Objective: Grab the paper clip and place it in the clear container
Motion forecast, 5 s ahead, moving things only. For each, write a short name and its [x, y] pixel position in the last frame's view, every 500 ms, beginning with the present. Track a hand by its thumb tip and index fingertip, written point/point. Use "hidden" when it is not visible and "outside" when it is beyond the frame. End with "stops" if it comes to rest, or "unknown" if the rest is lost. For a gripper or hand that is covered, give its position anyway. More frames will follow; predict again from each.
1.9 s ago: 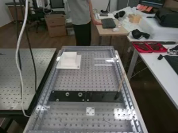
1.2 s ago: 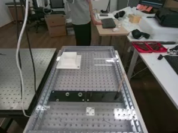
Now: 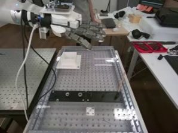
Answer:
five-fingered robot hand: [86, 32]/[105, 28] [85, 58]/[104, 59] [86, 82]/[100, 84] [87, 94]/[100, 95] [89, 103]/[100, 103] [91, 105]/[100, 104] [91, 107]/[100, 106] [91, 108]/[98, 107] [91, 108]/[98, 107] [90, 108]/[97, 108] [90, 109]/[96, 109]
human hand in black glove on the left: outside [90, 7]/[94, 7] [92, 12]/[97, 12] [94, 17]/[99, 17] [96, 20]/[100, 20] [97, 21]/[101, 22] [97, 23]/[101, 23] [98, 23]/[101, 24] stops

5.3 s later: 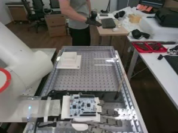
five-fingered robot hand: [90, 109]/[96, 109] [90, 109]/[96, 109] [90, 110]/[94, 110] [90, 110]/[92, 110] [91, 102]/[93, 102] [92, 89]/[94, 89] [93, 75]/[95, 75] [94, 42]/[97, 42] [100, 44]/[102, 44] [103, 53]/[105, 53] [104, 58]/[107, 58]
human hand in black glove on the left: [98, 25]/[101, 25] [99, 25]/[102, 25] [99, 25]/[102, 26] [100, 26]/[102, 26] [99, 22]/[101, 22] [99, 15]/[101, 15] [98, 7]/[101, 7] [98, 4]/[100, 4] [100, 9]/[102, 9] [100, 14]/[102, 14] [100, 15]/[102, 15]

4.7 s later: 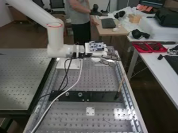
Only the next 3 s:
five-fingered robot hand: [104, 57]/[106, 57] [105, 58]/[107, 58] [102, 53]/[112, 51] [98, 45]/[110, 42] [94, 36]/[109, 33] [91, 28]/[108, 23] [88, 21]/[107, 16]
human hand in black glove on the left: [100, 15]/[102, 15] [100, 15]/[102, 15] [97, 10]/[101, 10] outside outside outside outside
bare human hand on the right: [93, 25]/[99, 24] [93, 25]/[99, 24] [100, 22]/[106, 21] [98, 18]/[103, 17] [95, 14]/[100, 13] [93, 10]/[98, 9] [92, 7]/[95, 6]

